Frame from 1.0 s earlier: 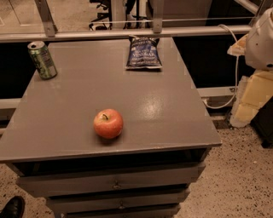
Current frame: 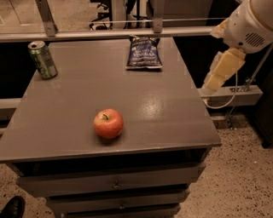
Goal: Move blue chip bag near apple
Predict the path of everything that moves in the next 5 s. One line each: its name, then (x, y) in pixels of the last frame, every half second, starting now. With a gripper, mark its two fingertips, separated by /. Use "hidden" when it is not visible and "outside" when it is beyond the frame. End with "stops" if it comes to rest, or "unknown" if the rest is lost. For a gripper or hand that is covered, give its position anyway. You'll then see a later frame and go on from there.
blue chip bag: (144, 53) (144, 53) (144, 53) (144, 53) (144, 53) (144, 53) (144, 53) (145, 52) (146, 50) (147, 47) (142, 44)
robot gripper: (206, 92)/(212, 33) (183, 80)/(194, 29) (180, 80)/(193, 33) (158, 78)/(176, 42) (144, 71)/(163, 43) (140, 67)/(159, 43) (136, 63)/(154, 43) (139, 58)/(150, 46) (142, 54)/(147, 49) (145, 50)/(147, 47) (142, 47)/(144, 44)

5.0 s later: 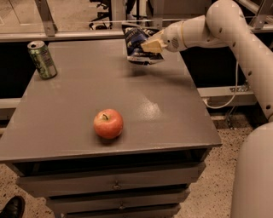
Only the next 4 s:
blue chip bag: (142, 44) (134, 61) (131, 77) (130, 86) (129, 89) (129, 91) stops
robot gripper: (142, 47)/(144, 44) (137, 63)/(139, 57) (137, 77)/(138, 70) (138, 87)/(137, 77) (140, 92)/(135, 77) (142, 96)/(132, 77) (155, 102)/(131, 67) (166, 101)/(145, 63) (187, 99)/(172, 58)

